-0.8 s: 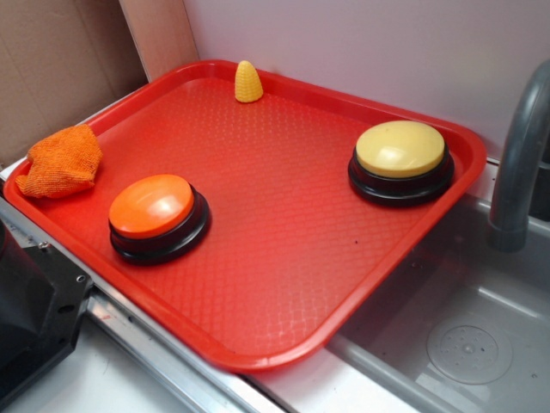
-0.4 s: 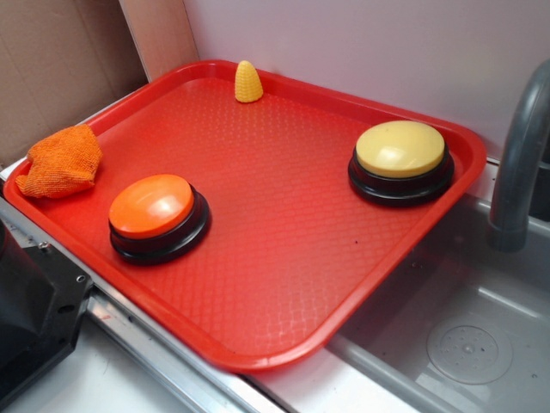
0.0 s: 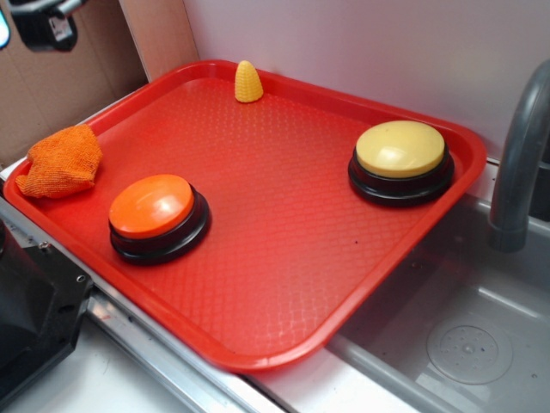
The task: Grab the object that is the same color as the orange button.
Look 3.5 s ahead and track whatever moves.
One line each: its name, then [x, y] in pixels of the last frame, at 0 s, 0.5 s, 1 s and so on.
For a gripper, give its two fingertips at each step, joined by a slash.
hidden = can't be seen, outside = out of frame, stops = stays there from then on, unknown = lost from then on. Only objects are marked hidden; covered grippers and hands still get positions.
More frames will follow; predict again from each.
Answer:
orange cloth: [60, 163] [60, 163] [58, 166] [56, 170] [62, 147] [70, 118] hidden hidden
robot's right gripper: [3, 48]/[57, 50] outside/[41, 96] [35, 149]/[89, 148] [36, 179]/[86, 180] [54, 174]/[83, 175] [70, 136]/[86, 137] [62, 11]/[77, 15] outside

